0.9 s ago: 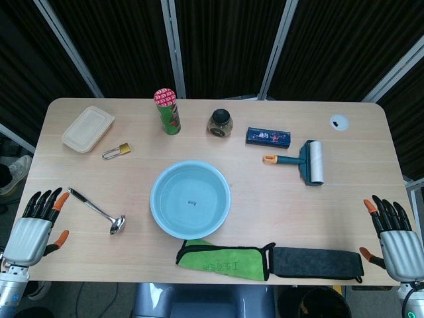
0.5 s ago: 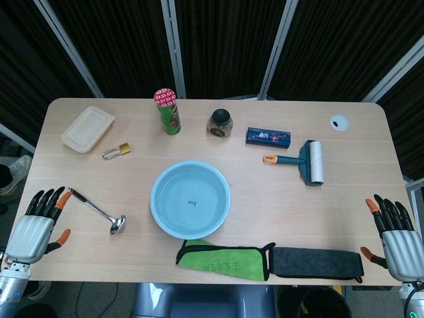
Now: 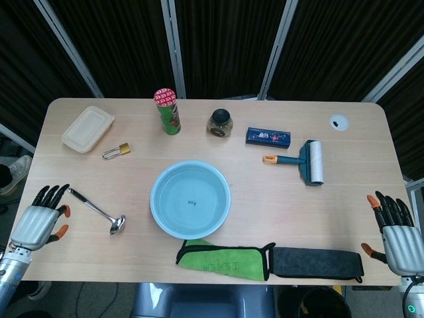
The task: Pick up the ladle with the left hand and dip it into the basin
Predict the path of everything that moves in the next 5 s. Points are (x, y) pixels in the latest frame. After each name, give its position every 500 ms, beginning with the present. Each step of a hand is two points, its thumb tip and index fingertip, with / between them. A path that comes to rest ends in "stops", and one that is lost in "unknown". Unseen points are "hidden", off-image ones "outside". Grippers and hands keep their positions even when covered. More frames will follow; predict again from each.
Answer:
metal ladle with black handle: (99, 211) (99, 211) (99, 211) (99, 211) (99, 211) (99, 211) (98, 212) (98, 213) (101, 216) (104, 226) (105, 236)
left hand: (68, 225)/(68, 217) (63, 214)/(64, 208) (73, 209)/(75, 202) (81, 207)/(83, 200) (88, 208)/(90, 201) (91, 208)/(93, 202) (89, 209)/(90, 204) (88, 209)/(88, 206) (88, 214)/(88, 211) (89, 225)/(89, 222) (91, 232)/(91, 229)
right hand: (362, 244)/(368, 195) (364, 243)/(371, 194) (368, 241)/(376, 193) (369, 239)/(378, 191) (370, 237)/(380, 190) (371, 237)/(382, 189) (370, 237)/(380, 189) (370, 237)/(379, 189) (368, 238)/(377, 190) (366, 240)/(374, 191) (365, 241)/(373, 193)

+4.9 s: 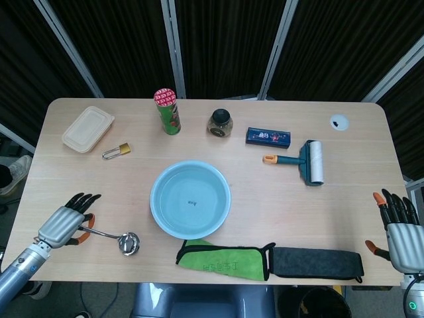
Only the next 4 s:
metal ladle with black handle: (104, 235) (111, 240) (129, 227) (134, 209) (144, 195) (160, 191) (170, 193) (168, 197) (161, 200)
left hand: (89, 231)/(90, 228) (96, 237)/(97, 233) (112, 223)/(113, 219) (117, 206)/(117, 202) (127, 193)/(127, 189) (144, 188)/(144, 185) (155, 190)/(155, 186) (153, 194)/(153, 190) (145, 197)/(145, 193)
right hand: (366, 241)/(374, 193) (364, 242)/(372, 194) (363, 242)/(369, 194) (364, 240)/(370, 191) (364, 237)/(371, 189) (367, 236)/(376, 187) (371, 236)/(381, 187) (369, 237)/(379, 188) (365, 239)/(373, 190)

